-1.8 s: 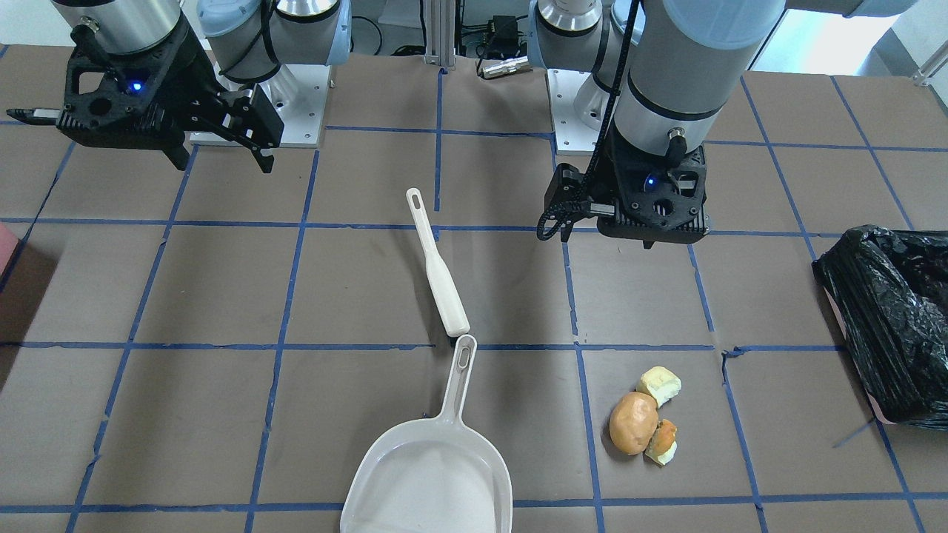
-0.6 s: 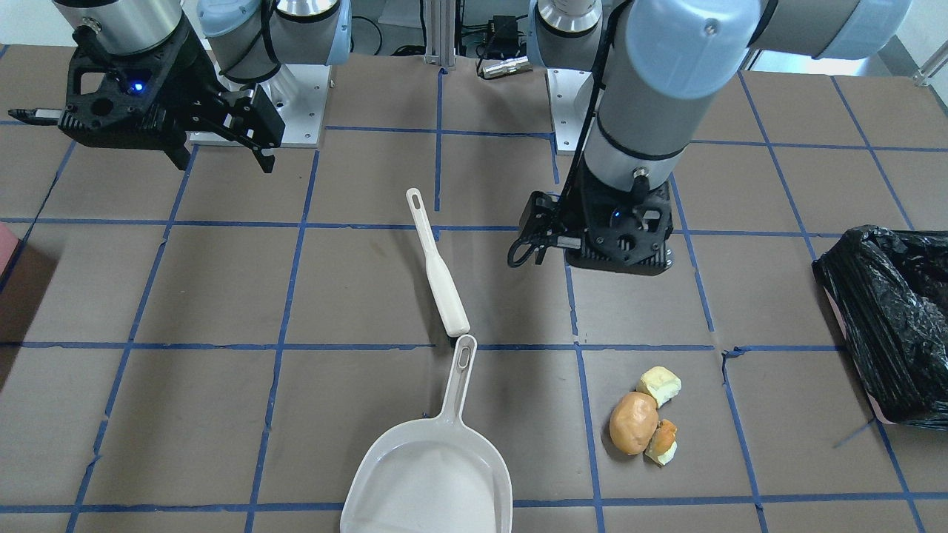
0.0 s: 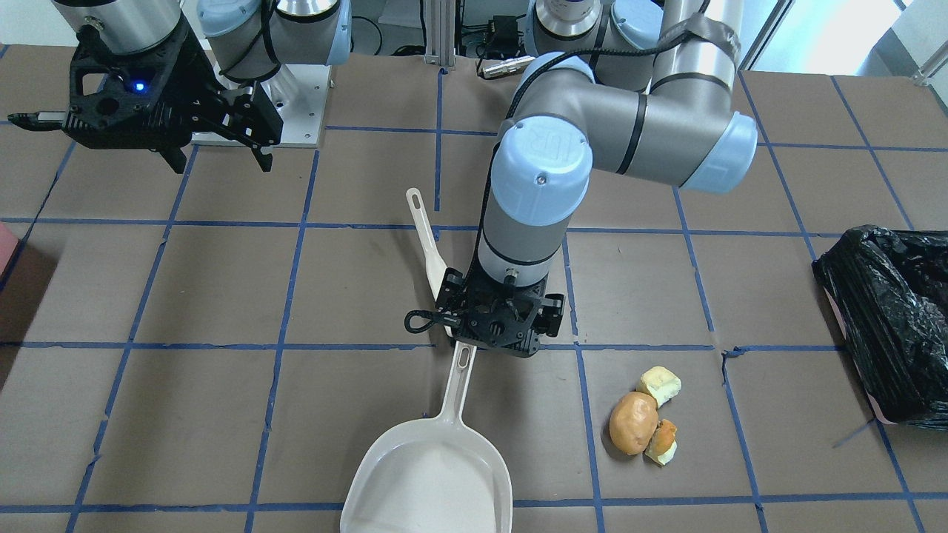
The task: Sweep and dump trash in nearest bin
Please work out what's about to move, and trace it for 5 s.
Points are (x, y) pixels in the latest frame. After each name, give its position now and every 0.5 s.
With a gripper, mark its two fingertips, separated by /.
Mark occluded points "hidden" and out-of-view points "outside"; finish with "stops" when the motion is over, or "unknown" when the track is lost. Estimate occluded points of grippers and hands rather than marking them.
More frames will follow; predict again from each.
white dustpan: (430, 468) (430, 468) (430, 468) (430, 468) (424, 466) (442, 475) (492, 496) (538, 503) (594, 481) (674, 433) (725, 385)
robot's left gripper: (522, 334)/(459, 319) (494, 356)/(436, 338) (490, 368)/(436, 347) (486, 368)/(438, 350) (466, 367)/(446, 359) (482, 374)/(462, 367) (514, 392)/(492, 386) (588, 396)/(565, 388) (690, 367)/(666, 356) (776, 332)/(753, 317) (829, 308)/(810, 290)
robot's right gripper: (266, 167)/(185, 167) (268, 167)/(187, 169) (266, 166)/(186, 168) (279, 161)/(201, 164) (362, 161)/(296, 173) (413, 181)/(359, 198) (427, 198)/(381, 216) (435, 206)/(393, 224) (434, 207)/(396, 223) (428, 212)/(405, 222) (424, 215)/(410, 221)

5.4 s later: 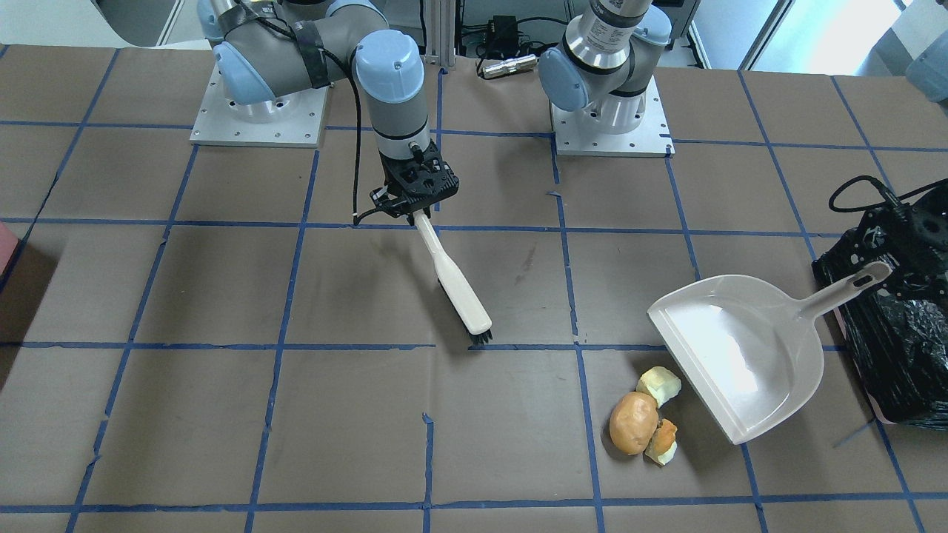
white hand brush: (453, 278) (439, 289) (442, 302) (484, 323) (526, 338) (567, 341) (598, 348) (610, 368) (637, 375) (672, 375) (695, 375)
white dustpan: (752, 349) (764, 352) (769, 359) (759, 378) (752, 392) stops
brown oval bread roll: (633, 422) (633, 422) (633, 422) (633, 422) (633, 422) (633, 422) (633, 422) (636, 422) (662, 409) (702, 388) (728, 375)
pale yellow bread chunk: (659, 385) (659, 385) (659, 385) (659, 385) (659, 385) (659, 385) (659, 385) (659, 385) (668, 376) (682, 363) (690, 354)
orange-crusted bread chunk: (662, 441) (662, 441) (662, 441) (662, 441) (662, 441) (662, 441) (662, 441) (662, 441) (691, 437) (736, 432) (764, 428)
robot's left gripper: (854, 298)/(839, 280) (868, 306)/(856, 287) (880, 325)/(869, 306) (873, 352)/(861, 333) (853, 364)/(843, 345) stops
robot's right gripper: (425, 217)/(411, 222) (430, 224)/(415, 228) (446, 226)/(429, 225) (511, 258)/(495, 252) (565, 278)/(550, 270) (617, 287)/(602, 279) (636, 284)/(620, 277) (638, 306)/(623, 301) (637, 312)/(622, 312) (634, 315)/(621, 323) (641, 312)/(630, 322)

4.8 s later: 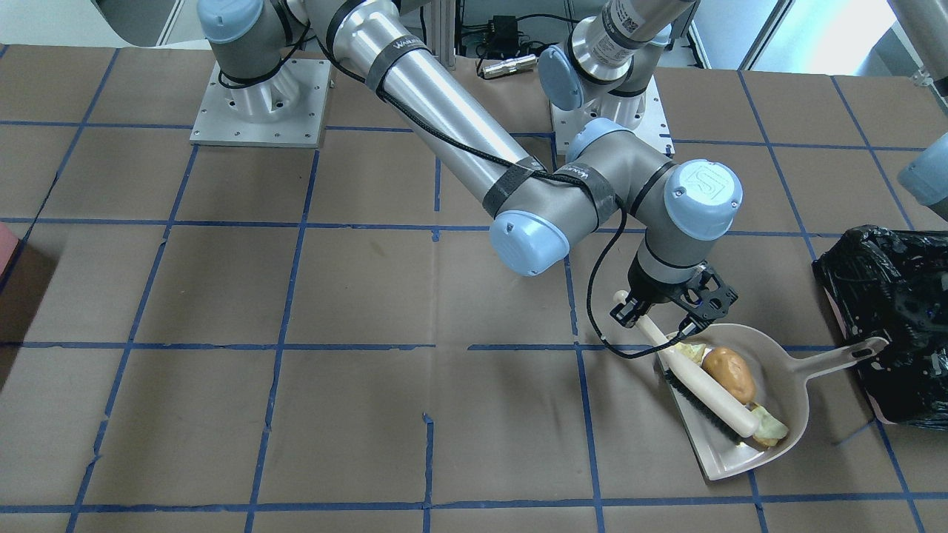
white hand brush: (695, 375) (696, 376) (688, 387) (660, 399) (570, 379) (479, 359) (448, 337) (453, 314) (458, 291) (452, 279) (439, 276)
white dustpan: (747, 395) (747, 396) (743, 399) (738, 402) (743, 405) (748, 409) (759, 408) (776, 405) (792, 401) (854, 382) (928, 343)
brown oval bread roll: (727, 375) (728, 375) (725, 376) (721, 380) (725, 382) (729, 385) (741, 385) (757, 383) (774, 380) (837, 363) (905, 342)
pale yellow bread chunk: (690, 354) (690, 355) (684, 358) (676, 364) (678, 369) (681, 374) (691, 376) (705, 376) (720, 376) (781, 362) (873, 333)
orange-crusted bread chunk: (764, 428) (764, 427) (761, 428) (758, 430) (764, 432) (770, 434) (784, 433) (804, 428) (824, 424) (885, 404) (947, 382)
robot's left gripper: (853, 367)/(843, 348) (852, 367)/(842, 348) (850, 369)/(839, 350) (842, 370)/(831, 351) (840, 371)/(828, 352) (844, 369)/(832, 350) (854, 366)/(840, 348) (860, 361)/(845, 343) (876, 350)/(860, 332) (942, 313)/(922, 296) outside
robot's right gripper: (637, 314)/(626, 324) (646, 308)/(634, 317) (644, 310)/(631, 317) (627, 322)/(612, 329) (558, 332)/(540, 336) (473, 285)/(455, 285) (443, 230)/(426, 227) (454, 199)/(438, 195) (464, 196)/(449, 194) (454, 207)/(439, 207) (444, 205)/(428, 206)

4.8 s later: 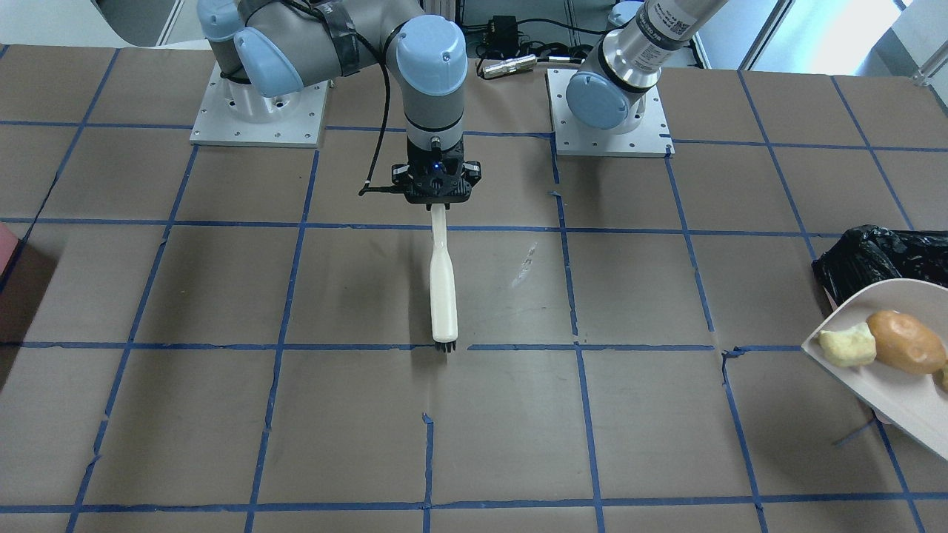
white hand brush: (441, 277) (436, 274) (433, 272) (431, 271) (429, 270) stops
white dustpan: (921, 360) (940, 315) (947, 281) (947, 255) (947, 236) (947, 234) (947, 231) (947, 233) (947, 253) (947, 273) (897, 329)
pale yellow bread chunk: (847, 345) (917, 311) (943, 286) (936, 265) (932, 252) hidden hidden hidden hidden hidden hidden
orange-crusted bread chunk: (947, 382) hidden hidden hidden hidden hidden hidden (945, 345) (945, 345) (945, 345) hidden
robot's right gripper: (446, 206)/(430, 207) (441, 207)/(426, 208) (440, 209)/(425, 210) (440, 210)/(425, 210) (445, 209)/(423, 210) (455, 211)/(415, 212) (459, 214)/(409, 216) (425, 208)/(367, 210) (318, 184)/(247, 188) (279, 157)/(203, 161) (274, 154)/(198, 157)

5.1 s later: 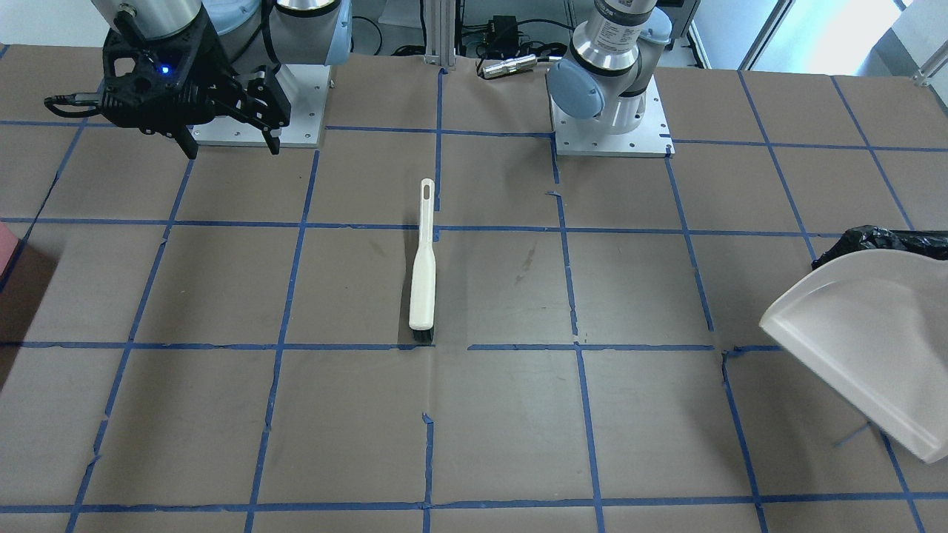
white dustpan: (886, 341) (782, 377) (678, 414) (592, 437) (530, 446) (467, 454) (440, 456) (420, 456) (408, 451) (402, 439) (400, 432)
robot's left gripper: outside (867, 298)/(843, 279) (760, 332)/(737, 315) (665, 339)/(642, 325) (583, 336)/(560, 324) (520, 353)/(497, 344) (483, 365)/(460, 359) (452, 359)/(430, 354) (443, 352)/(422, 347) (432, 338)/(411, 333) (441, 329)/(420, 324)

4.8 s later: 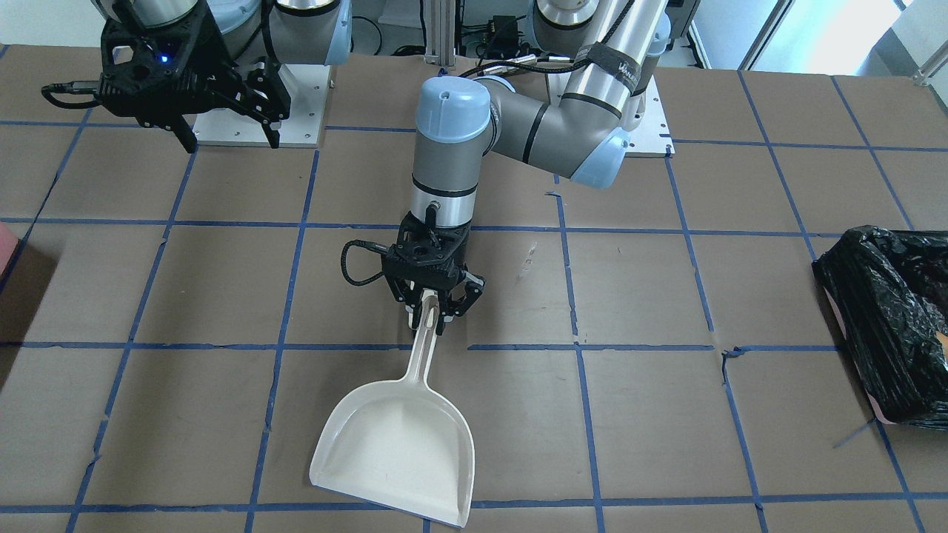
robot's left gripper: (435, 331)/(414, 325) (448, 327)/(428, 322) (446, 327)/(426, 323) (446, 329)/(426, 324) (456, 330)/(417, 322) (506, 334)/(445, 321) (574, 294)/(510, 282) (624, 219)/(553, 208) (669, 179)/(593, 168) (694, 168)/(617, 162) (699, 179)/(624, 177)

